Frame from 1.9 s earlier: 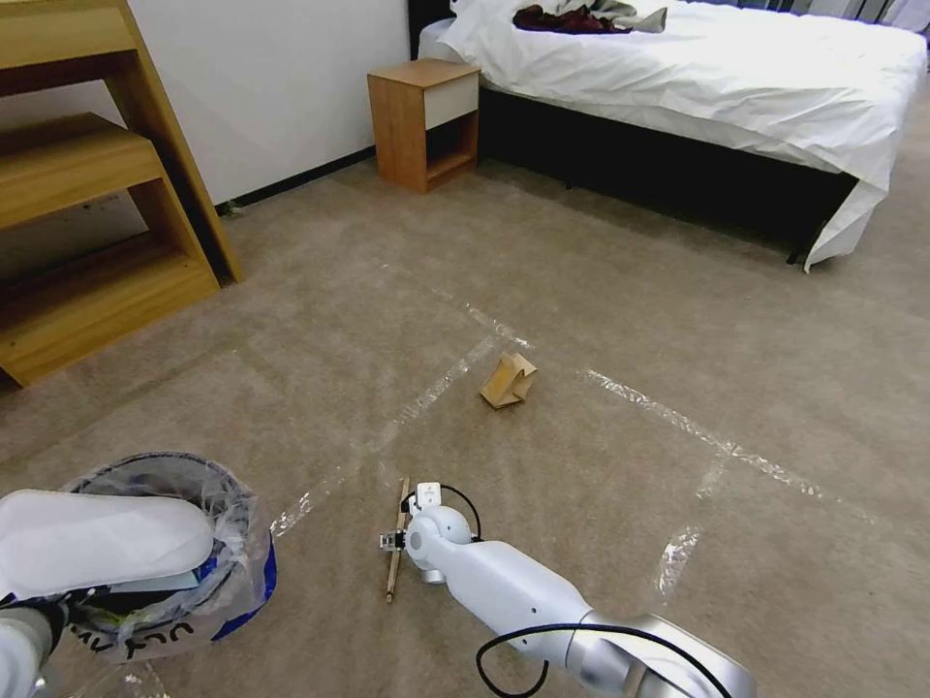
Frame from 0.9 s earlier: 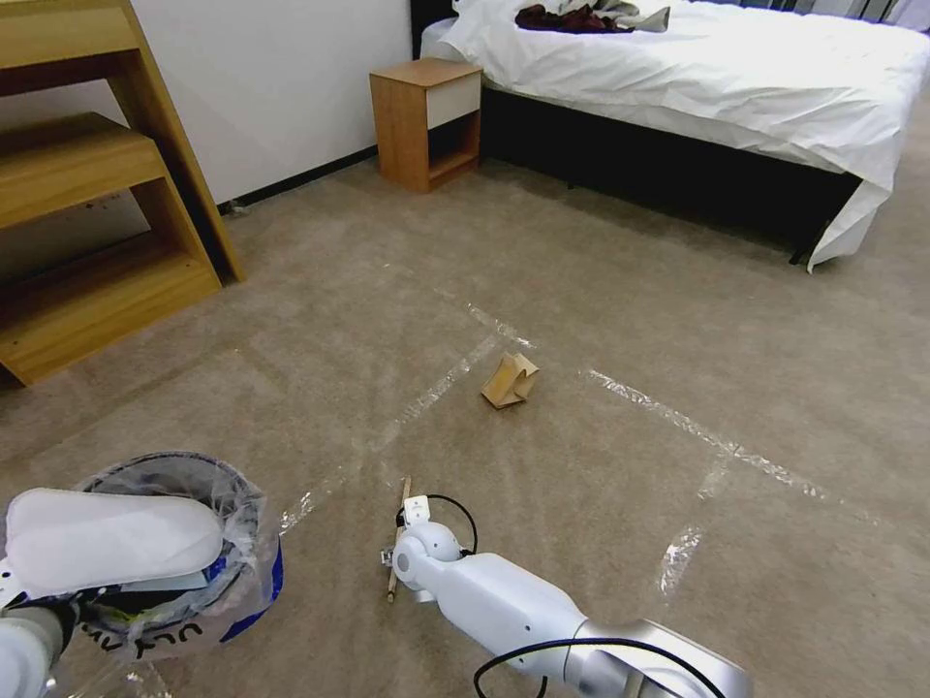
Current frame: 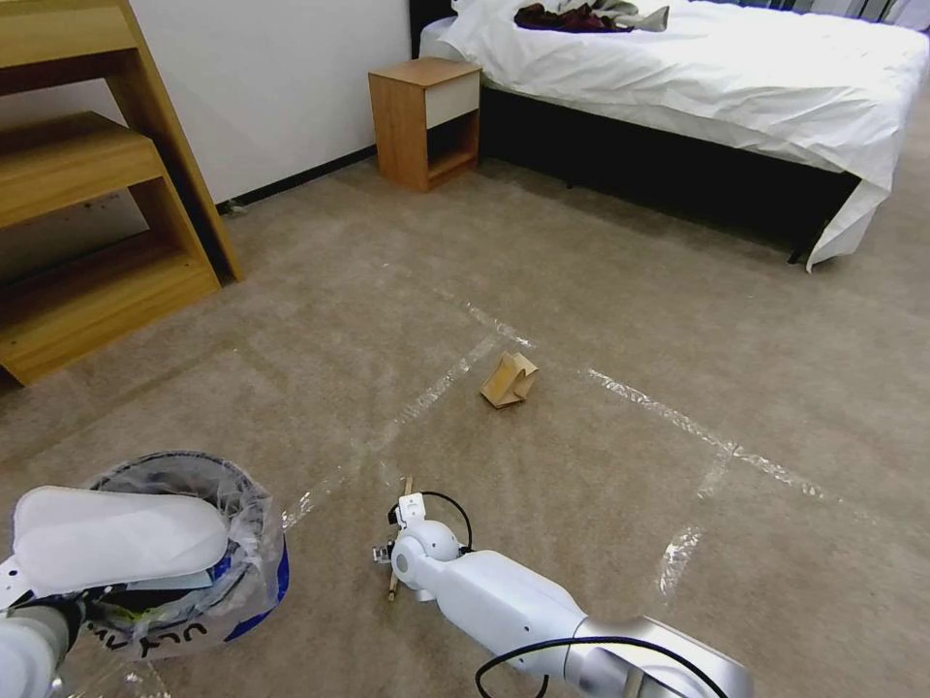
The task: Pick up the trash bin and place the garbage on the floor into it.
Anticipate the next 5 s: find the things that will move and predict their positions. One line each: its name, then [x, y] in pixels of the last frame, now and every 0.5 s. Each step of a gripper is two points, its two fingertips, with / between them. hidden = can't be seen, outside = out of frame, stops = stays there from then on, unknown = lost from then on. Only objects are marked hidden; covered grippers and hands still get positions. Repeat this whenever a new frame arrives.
trash bin with plastic liner: [183, 555] [187, 556] [191, 555] [191, 549] [187, 537] [199, 532] [212, 531] [216, 531] [219, 531] [216, 535] [215, 538]
wooden stick: [400, 539] [401, 539] [404, 535] [396, 504] [356, 369] [304, 182] [186, 179] [146, 278] [174, 359] [204, 410] [189, 442]
white slipper: [119, 538] [125, 539] [129, 537] [129, 533] [125, 521] [131, 518] [145, 519] stops
robot's left gripper: [94, 584]/[95, 584] [99, 584]/[100, 584] [104, 580]/[104, 580] [105, 577]/[105, 577] [104, 565]/[104, 565] [113, 562]/[113, 561] [133, 561]/[133, 561] stops
robot's right gripper: [432, 534]/[385, 545] [418, 535]/[392, 541] [403, 531]/[403, 531] [404, 526]/[404, 526] [354, 374]/[354, 374] [307, 205]/[307, 205] [192, 210]/[192, 210] [149, 324]/[149, 324] [186, 379]/[186, 379] [226, 430]/[226, 430] [215, 440]/[215, 440]

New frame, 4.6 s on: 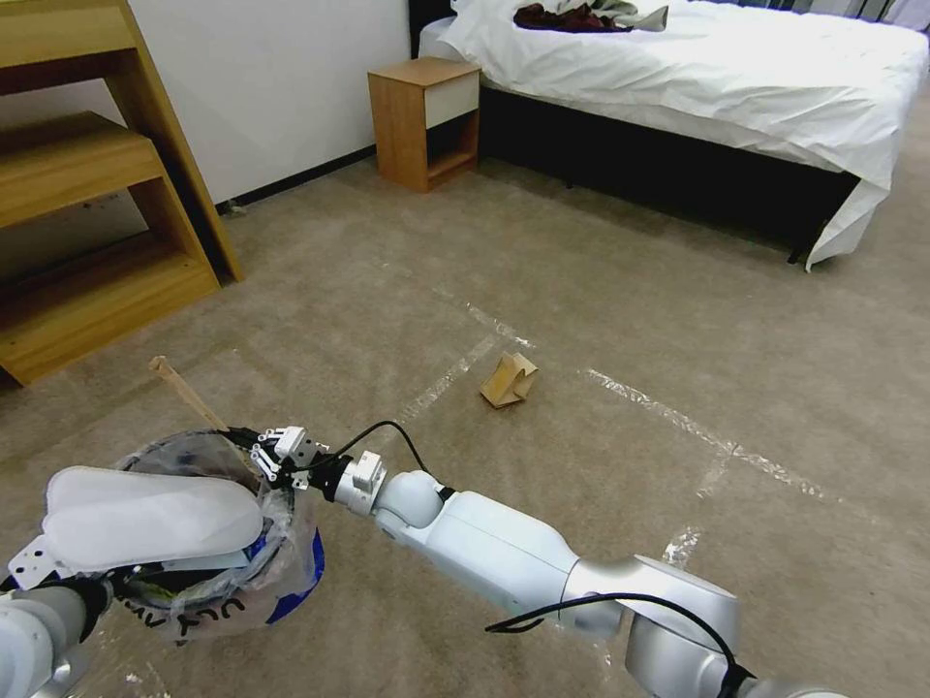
trash bin with plastic liner: [215, 537] [215, 538] [215, 539] [214, 538] [212, 535] [202, 534] [172, 535] [139, 537] [128, 535] stops
wooden stick: [209, 419] [184, 448] [158, 477] [142, 495] [141, 495] [133, 496] [107, 496] [80, 496] [73, 494] stops
white slipper: [150, 518] [150, 520] [151, 522] [149, 523] [145, 522] [134, 522] [104, 522] [73, 519] [64, 515] stops
robot's left gripper: [137, 563]/[137, 562] [135, 563]/[135, 563] [136, 564]/[136, 564] [135, 567]/[135, 567] [132, 570]/[132, 570] [116, 568]/[117, 568] [84, 564]/[84, 564] [46, 556]/[46, 556] [29, 554]/[30, 554] stops
robot's right gripper: [225, 432]/[225, 432] [212, 441]/[212, 441] [160, 439]/[142, 468] [157, 418]/[114, 490] [161, 361]/[105, 438] [384, 175]/[315, 199] [551, 243]/[491, 255] [661, 328]/[594, 334] [697, 367]/[623, 371] [704, 398]/[627, 401] [707, 404]/[628, 407]

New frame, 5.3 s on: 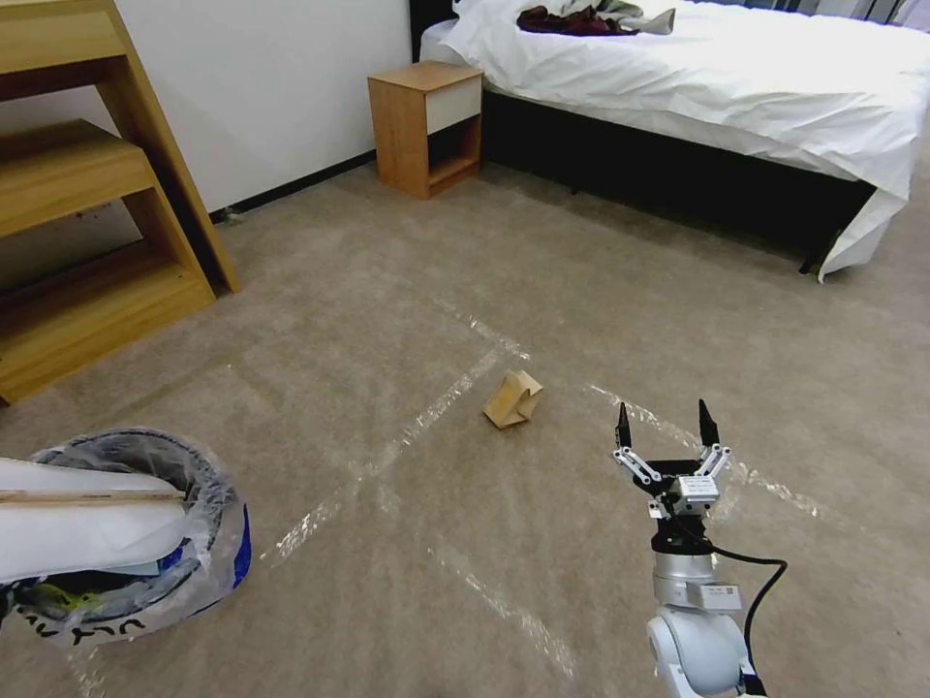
trash bin with plastic liner: [132, 537] [137, 535] [137, 537] [140, 536] [144, 535] [143, 538] [144, 539] [150, 540] [154, 541] [158, 548] [164, 553]
wooden stick: [76, 497] [80, 497] [78, 499] [84, 498] [90, 497] [84, 502] [87, 502] [97, 502] [105, 505] [113, 510] [116, 515]
brown paper bag: [513, 400] [514, 429] [520, 473] [525, 512] [529, 551] stops
white slipper: [67, 519] [71, 519] [70, 521] [76, 519] [81, 518] [75, 525] [79, 525] [88, 525] [96, 525] [103, 529] [106, 534]
robot's left gripper: [33, 557]/[33, 557] [40, 557]/[40, 556] [39, 559]/[40, 559] [46, 559]/[46, 558] [50, 556]/[51, 556] [42, 566]/[42, 566] [43, 567]/[43, 567] [52, 564]/[53, 563] [62, 565]/[62, 565] [68, 572]/[68, 571] [72, 577]/[73, 577]
robot's right gripper: [702, 405]/[624, 407] [699, 404]/[621, 406] [701, 406]/[623, 408] [700, 404]/[622, 405] [699, 397]/[622, 400] [681, 369]/[612, 383] [604, 402]/[552, 421] [595, 451]/[550, 476] [579, 464]/[539, 495] [561, 478]/[524, 514] [544, 492]/[509, 531]

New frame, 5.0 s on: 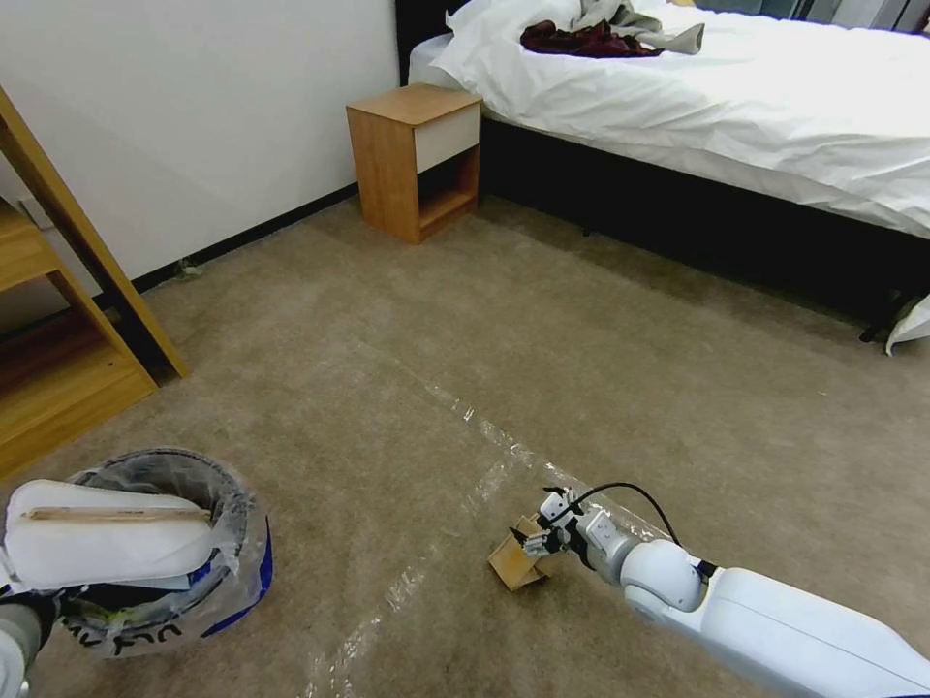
trash bin with plastic liner: [164, 553] [168, 558] [172, 563] [175, 564] [177, 564] [176, 561] [172, 555] [180, 547] [179, 539] [190, 535] [195, 535]
wooden stick: [116, 515] [121, 520] [126, 524] [130, 524] [134, 525] [131, 521] [128, 516] [137, 506] [131, 500] [141, 496] [147, 497]
brown paper bag: [529, 551] [531, 551] [533, 551] [532, 551] [532, 551] [521, 551] [519, 529] [519, 457] [484, 246] [250, 214] [89, 340]
white slipper: [106, 534] [111, 539] [116, 543] [120, 543] [125, 544] [123, 540] [120, 535] [126, 526] [121, 519] [131, 517] [137, 519]
robot's left gripper: [72, 577]/[73, 577] [74, 582]/[74, 582] [79, 585]/[80, 585] [86, 584]/[86, 584] [88, 587]/[89, 587] [85, 584]/[86, 583] [84, 577]/[84, 577] [90, 568]/[91, 568] [87, 563]/[88, 562] [99, 559]/[100, 559] [109, 559]/[109, 559]
robot's right gripper: [544, 492]/[509, 531] [541, 515]/[507, 553] [558, 538]/[522, 574] [554, 530]/[518, 565] [541, 522]/[507, 556] [521, 523]/[507, 538] [505, 503]/[505, 503] [507, 444]/[507, 444] [484, 224]/[484, 225] [290, 116]/[290, 117] [81, 306]/[81, 306]

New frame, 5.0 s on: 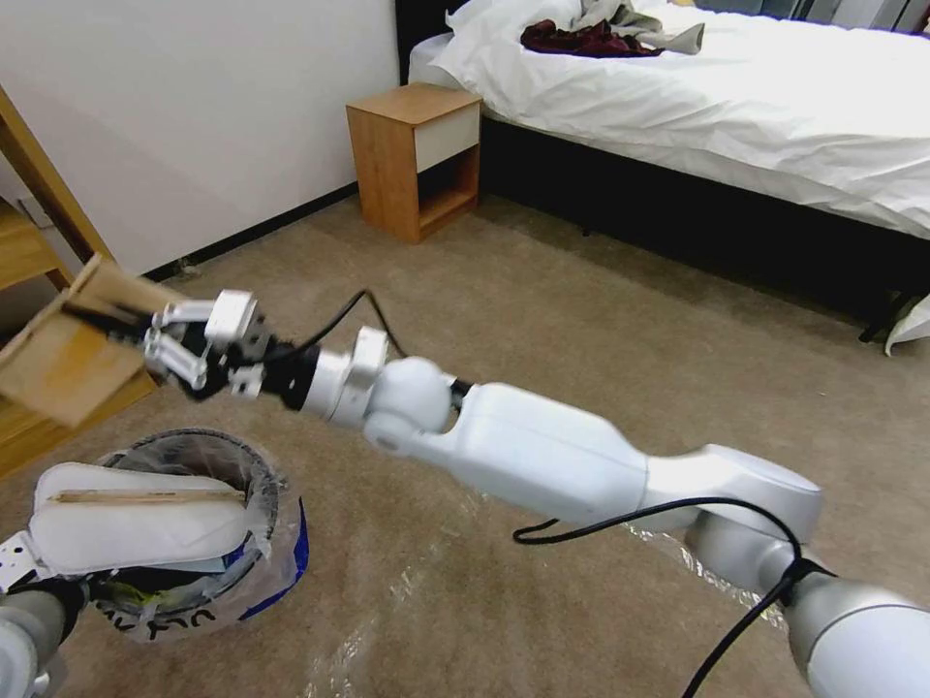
trash bin with plastic liner: [195, 535] [198, 538] [199, 538] [201, 537] [202, 535] [202, 534] [202, 535] [199, 538] [194, 542] [189, 547] [183, 561]
wooden stick: [147, 497] [148, 499] [150, 499] [141, 518] [150, 519] [156, 516] [159, 515] [155, 517] [147, 523] [140, 530] [135, 542]
brown paper bag: [89, 340] [106, 435] [138, 449] [174, 493] [180, 503] [192, 505] [202, 506] [208, 507] [202, 510] [196, 514] [193, 525]
white slipper: [137, 519] [138, 521] [139, 521] [142, 522] [148, 525] [151, 528] [152, 530] [150, 532] [142, 537] [135, 543] [131, 555]
robot's left gripper: [109, 559]/[109, 559] [109, 561]/[109, 560] [111, 561]/[111, 561] [112, 560]/[112, 560] [114, 559]/[114, 558] [113, 558]/[113, 558] [114, 558]/[115, 558] [110, 562]/[110, 562] [94, 578]/[94, 577] [93, 576]/[94, 576] [88, 590]/[89, 589]
robot's right gripper: [81, 306]/[81, 306] [96, 416]/[96, 417] [134, 434]/[133, 434] [163, 480]/[163, 481] [170, 490]/[169, 494] [167, 470]/[156, 520] [165, 436]/[146, 527] [149, 317]/[109, 412] [422, 184]/[355, 207] [621, 300]/[558, 307] [699, 386]/[627, 386]

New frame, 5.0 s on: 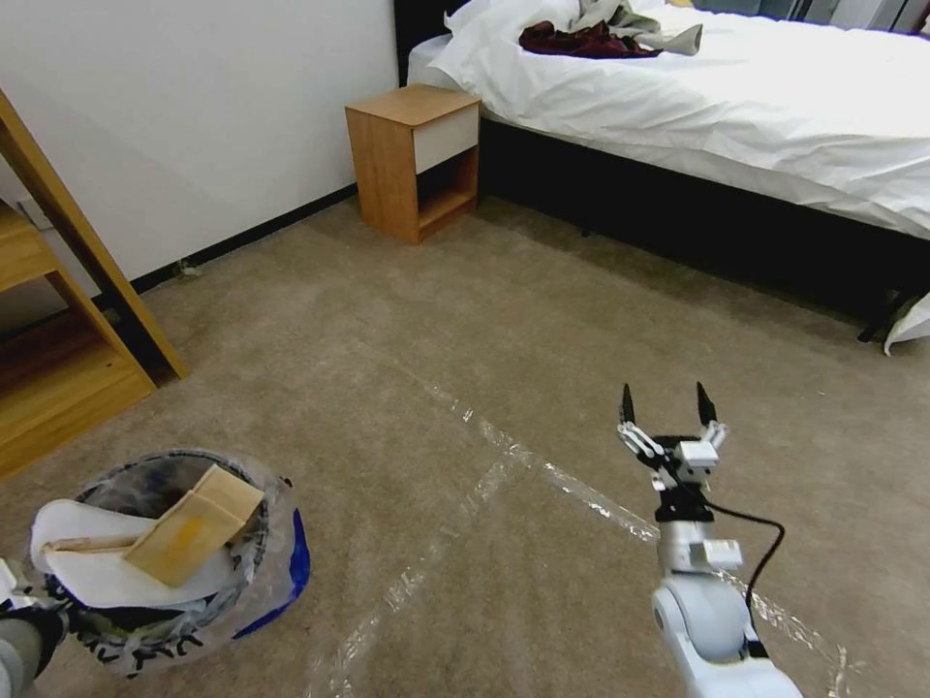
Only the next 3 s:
robot's right gripper: [699, 386]/[627, 386] [691, 414]/[617, 414] [677, 416]/[604, 418] [669, 418]/[599, 421] [659, 420]/[590, 424] [643, 423]/[575, 429] [640, 419]/[573, 426]

